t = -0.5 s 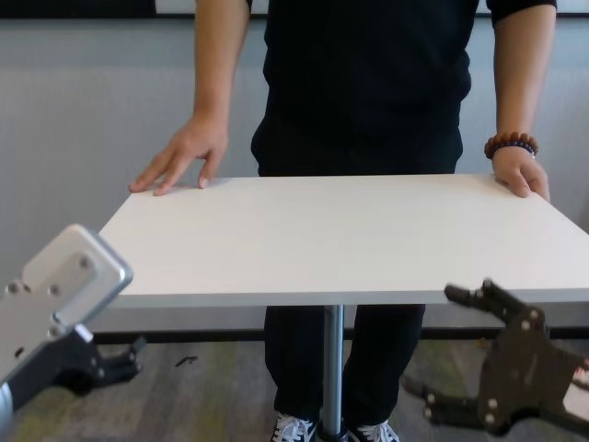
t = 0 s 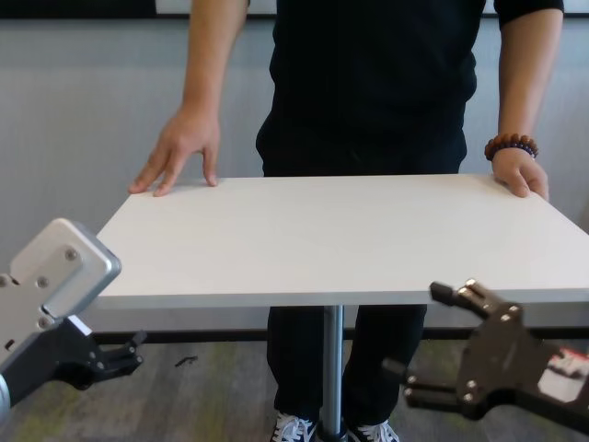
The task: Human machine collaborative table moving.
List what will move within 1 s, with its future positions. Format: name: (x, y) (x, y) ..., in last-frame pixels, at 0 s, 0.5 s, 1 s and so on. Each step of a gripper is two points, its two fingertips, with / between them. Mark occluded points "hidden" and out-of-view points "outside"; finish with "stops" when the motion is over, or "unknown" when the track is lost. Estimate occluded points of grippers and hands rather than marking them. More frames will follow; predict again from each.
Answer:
left gripper: (143, 334)/(105, 262) (152, 306)/(96, 234) (149, 323)/(92, 251)
right gripper: (432, 291)/(385, 364) (425, 269)/(375, 331) (432, 272)/(377, 339)

